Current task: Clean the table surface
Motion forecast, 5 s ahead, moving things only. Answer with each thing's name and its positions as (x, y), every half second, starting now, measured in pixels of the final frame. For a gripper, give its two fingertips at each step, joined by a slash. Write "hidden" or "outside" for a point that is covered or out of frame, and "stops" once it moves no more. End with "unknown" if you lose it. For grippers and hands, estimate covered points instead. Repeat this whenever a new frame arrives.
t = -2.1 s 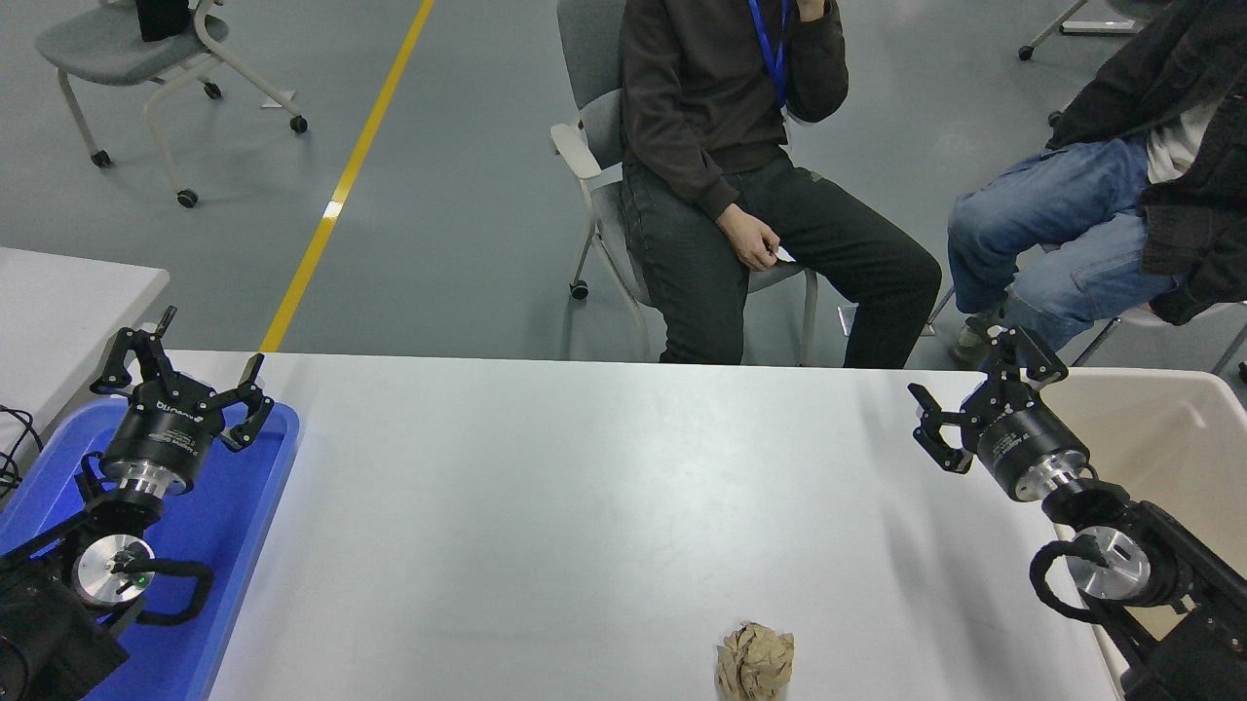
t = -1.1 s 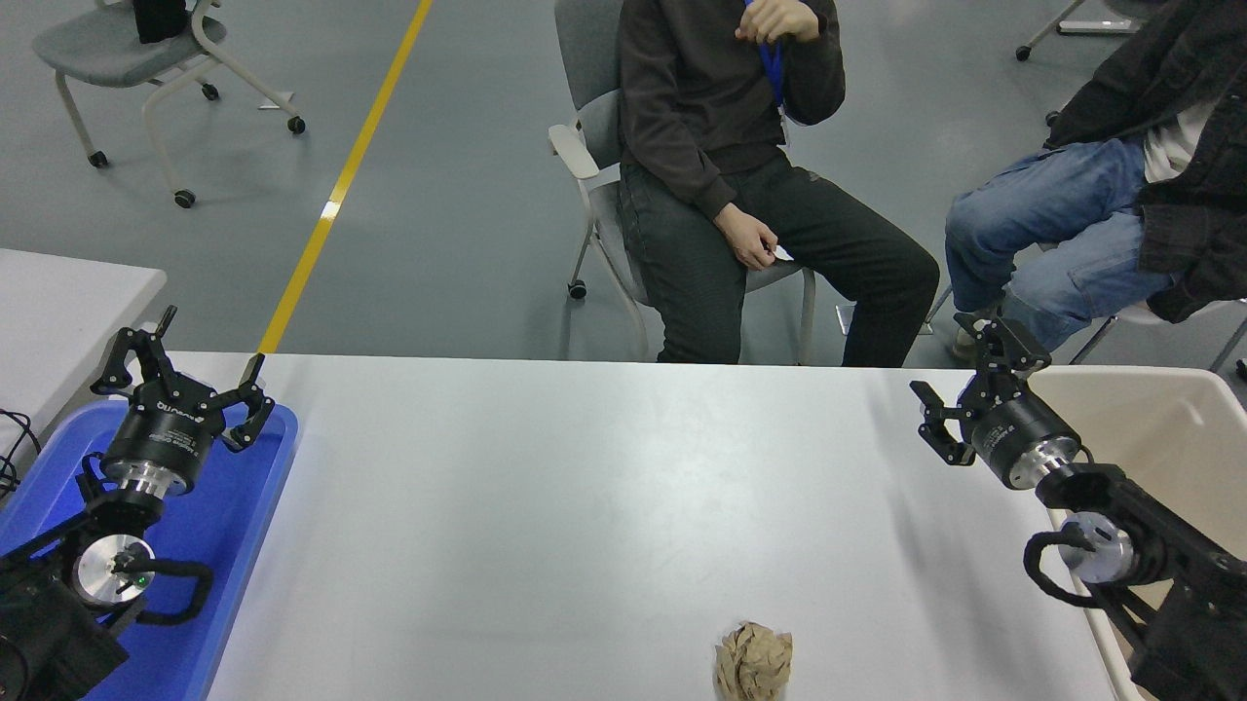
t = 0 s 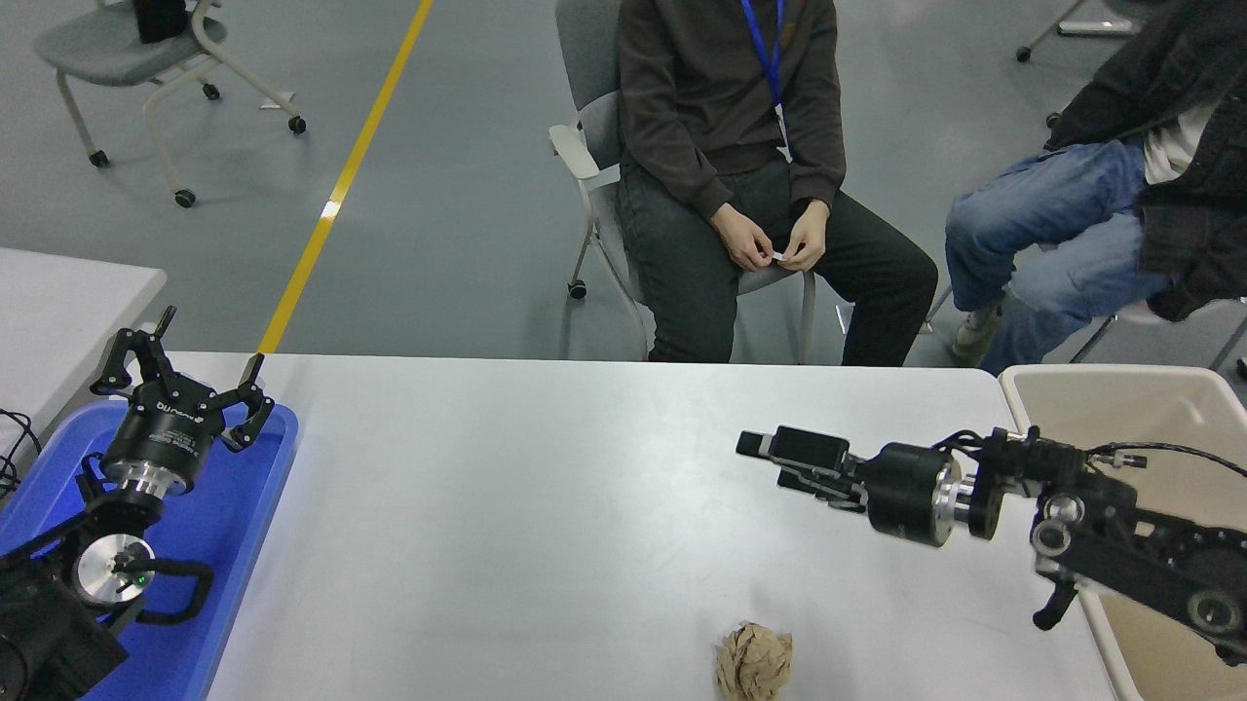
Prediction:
crumpled brown paper ball: (756, 662) (756, 662) (756, 662) (756, 662) (756, 662) (754, 664) (752, 666) (755, 668) (757, 661) (745, 620) (724, 553)
right gripper: (740, 446)/(783, 463) (702, 574)/(758, 560) (709, 622)/(764, 581) (717, 666)/(764, 603) (716, 668)/(760, 598) (712, 684)/(752, 609) (711, 696)/(745, 620) (719, 698)/(751, 621) (732, 689)/(768, 631) (725, 643)/(769, 611) (700, 573)/(749, 551)

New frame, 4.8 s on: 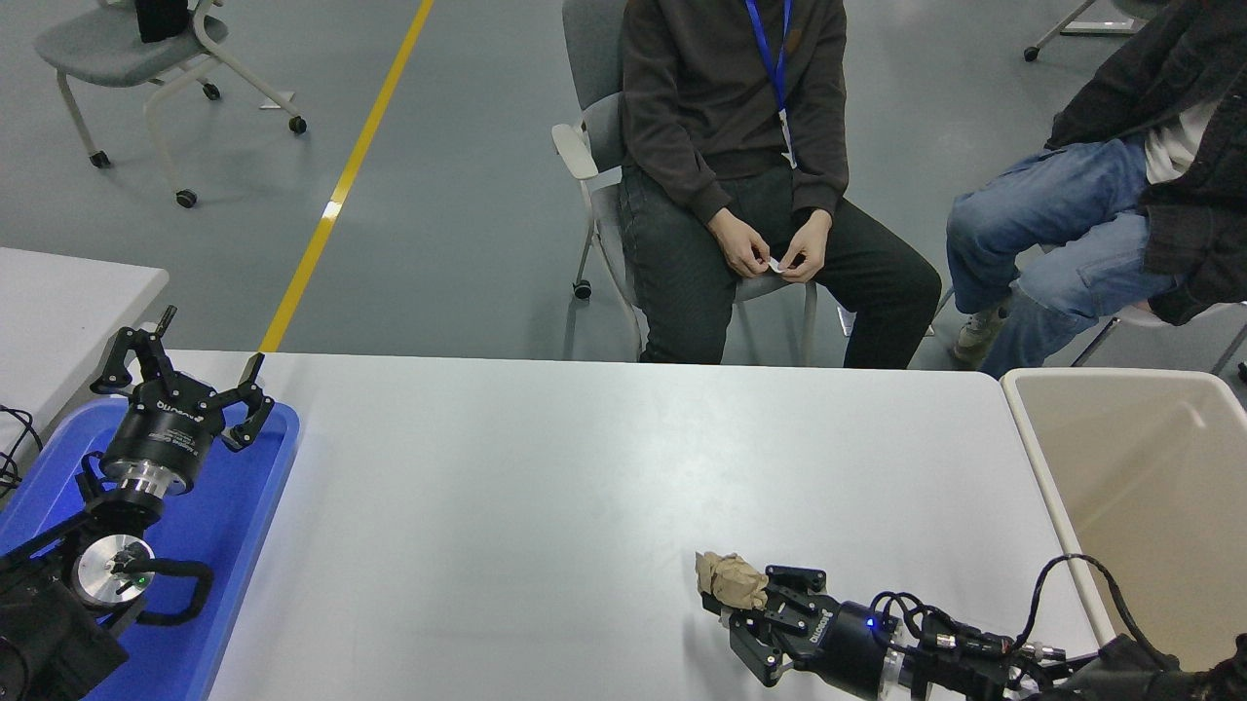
crumpled brown paper ball: (731, 580) (721, 508) (742, 413) (818, 325) (986, 337) (1142, 375) (1211, 412) (1209, 447) (1213, 474) (1221, 490) (1224, 491)
right gripper: (709, 602)/(756, 576) (693, 527)/(743, 510) (710, 432)/(760, 424) (781, 345)/(830, 341) (943, 352)/(988, 352) (1099, 385)/(1136, 389) (1163, 417)/(1200, 419) (1164, 446)/(1201, 451) (1170, 464)/(1205, 478) (1173, 479)/(1210, 492) (1181, 481)/(1222, 493)

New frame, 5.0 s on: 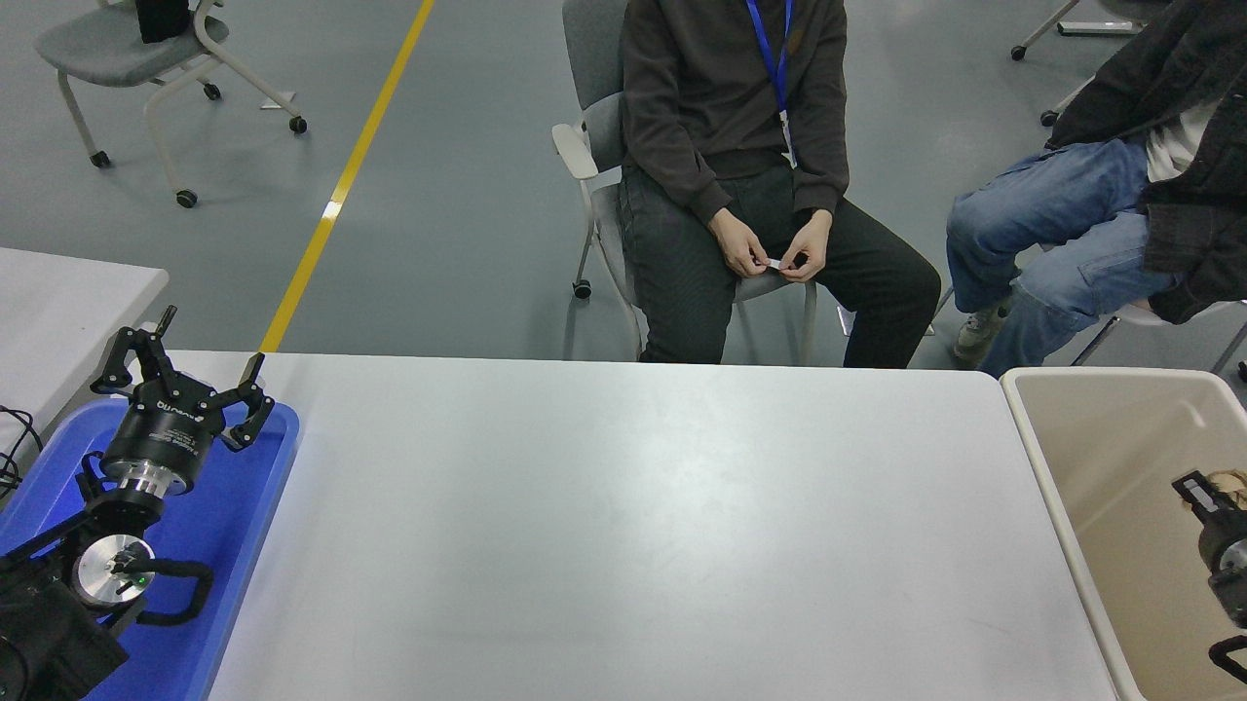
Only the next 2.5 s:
right gripper: (1181, 481)/(1222, 493) (1171, 466)/(1243, 500) (1173, 458)/(1243, 487) (1189, 407)/(1232, 408) (1079, 405)/(1130, 333) (1010, 361)/(1086, 296)

